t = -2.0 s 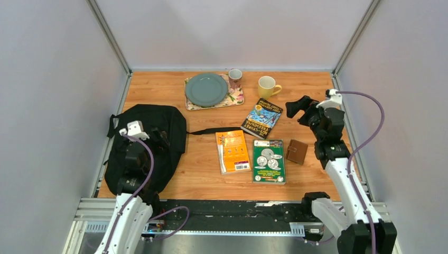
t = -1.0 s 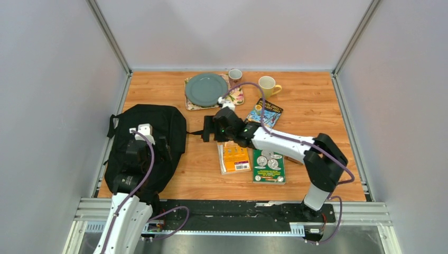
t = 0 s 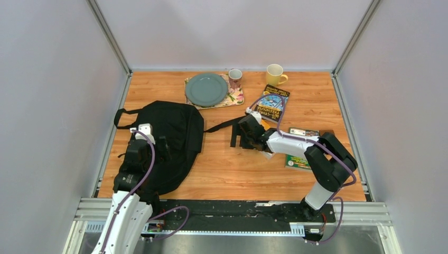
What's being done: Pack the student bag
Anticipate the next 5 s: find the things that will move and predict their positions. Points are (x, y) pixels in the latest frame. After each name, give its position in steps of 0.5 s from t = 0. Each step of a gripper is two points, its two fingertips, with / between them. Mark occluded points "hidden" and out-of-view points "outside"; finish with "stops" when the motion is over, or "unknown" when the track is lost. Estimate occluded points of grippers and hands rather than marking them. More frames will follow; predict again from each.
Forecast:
black backpack: (165, 147) (165, 147) (165, 147) (165, 147) (165, 147) (166, 147) (170, 147) (173, 147) (192, 150) (192, 150) (202, 147)
black and blue paperback: (272, 104) (272, 104) (273, 104) (277, 104) (280, 104) stops
robot's right gripper: (232, 143)/(250, 145) (231, 139)/(250, 141) (237, 102)/(254, 107) (252, 107)/(267, 114) (251, 115)/(267, 120) (202, 132)/(217, 133) (189, 146)/(200, 147) (209, 139)/(209, 139) (226, 135)/(239, 135) (221, 160)/(236, 160) (234, 153)/(234, 153)

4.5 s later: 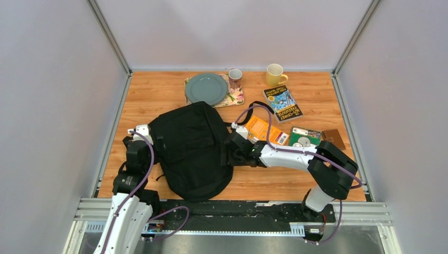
black backpack: (192, 150) (203, 147) (213, 143) (215, 143) (214, 144) (213, 144) (213, 143) (215, 141) stops
robot's left gripper: (145, 151)/(164, 148) (146, 151)/(165, 148) (163, 155)/(179, 152) (177, 160)/(186, 153) (175, 166)/(186, 158) (181, 171)/(192, 163) (185, 159)/(188, 157) (190, 155)/(190, 155) (194, 157)/(194, 157) stops
robot's right gripper: (221, 161)/(236, 161) (235, 152)/(235, 152) (252, 126)/(252, 126) (251, 129)/(251, 129) (250, 129)/(250, 129) (249, 130)/(249, 130) (250, 130)/(250, 130) (244, 124)/(250, 123) (234, 145)/(245, 143) (214, 186)/(224, 184) (207, 184)/(215, 184)

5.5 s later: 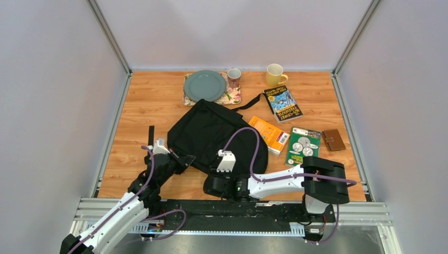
black backpack: (218, 143) (218, 143) (217, 143) (216, 142) (211, 141) (208, 142) (207, 143) (204, 146) (196, 147) (193, 147) (190, 147)
robot's left gripper: (194, 157)/(194, 157) (194, 157)/(194, 157) (194, 157)/(194, 157) (194, 156)/(194, 156) (187, 154)/(187, 154) (179, 155)/(191, 150) (188, 174)/(198, 167) (195, 174)/(201, 169) (191, 170)/(191, 170) stops
robot's right gripper: (207, 180)/(215, 179) (206, 179)/(215, 179) (211, 176)/(217, 176) (215, 175)/(215, 175) (222, 181)/(222, 181) (223, 182)/(223, 182) (219, 187)/(219, 187) (210, 193)/(210, 193) (217, 186)/(217, 186) (225, 187)/(225, 187) (226, 183)/(226, 183)

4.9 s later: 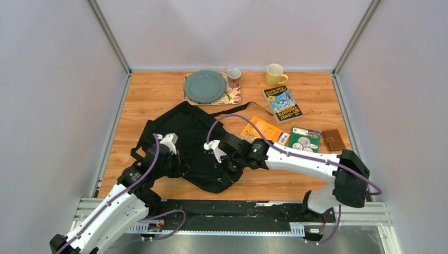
robot's left gripper: (188, 168)/(188, 168) (181, 171)/(194, 168) (190, 178)/(198, 169) (200, 173)/(201, 171) (195, 173)/(195, 173) (193, 170)/(195, 170) (178, 156)/(192, 156) (198, 164)/(208, 176) (217, 170)/(222, 184) (220, 177)/(220, 177) (217, 175)/(217, 175)
robot's right gripper: (225, 183)/(225, 183) (229, 183)/(229, 183) (220, 186)/(220, 186) (213, 196)/(213, 196) (220, 185)/(220, 185) (225, 184)/(225, 184) (220, 185)/(220, 185) (222, 176)/(222, 176) (222, 178)/(222, 178) (225, 179)/(225, 179) (226, 170)/(226, 170)

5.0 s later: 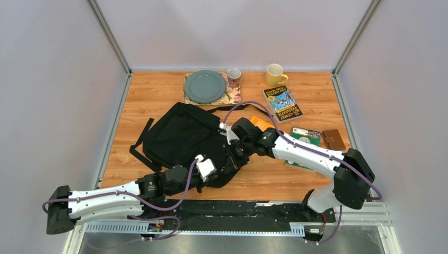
black backpack: (190, 145) (190, 145) (192, 145) (191, 151) stops
robot's left gripper: (217, 176)/(217, 176) (214, 178)/(214, 178) (203, 177)/(207, 183) (220, 169)/(226, 185) (219, 176)/(225, 192) (219, 183)/(219, 183) (211, 184)/(211, 185) (213, 173)/(220, 187) (227, 174)/(233, 190) (225, 183)/(225, 183) (221, 188)/(221, 188)
robot's right gripper: (226, 170)/(226, 170) (235, 166)/(235, 166) (239, 163)/(239, 163) (232, 182)/(232, 182) (230, 181)/(230, 181) (231, 177)/(231, 177) (237, 165)/(237, 165) (232, 180)/(232, 180) (232, 180)/(232, 180) (234, 177)/(234, 177) (236, 158)/(236, 158)

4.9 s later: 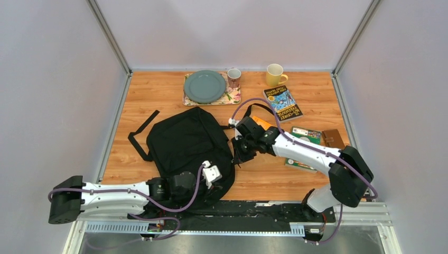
orange book: (265, 135) (265, 135) (265, 135) (265, 135) (265, 135) (265, 136) (265, 136) (265, 137) (262, 140) (260, 143) (260, 147)
robot's left gripper: (222, 187)/(222, 187) (220, 189)/(220, 189) (219, 188)/(219, 188) (214, 179)/(219, 188) (216, 157)/(229, 171) (229, 137)/(244, 143) (244, 149)/(258, 150) (250, 151)/(264, 151) (253, 151)/(264, 151) (249, 155)/(257, 155) (247, 152)/(255, 152)
robot's right gripper: (236, 162)/(236, 162) (236, 153)/(236, 153) (231, 148)/(231, 148) (228, 130)/(233, 130) (268, 114)/(280, 117) (279, 114)/(291, 120) (275, 122)/(287, 127) (272, 126)/(283, 131) (266, 135)/(277, 140) (263, 138)/(274, 143) (264, 149)/(274, 155)

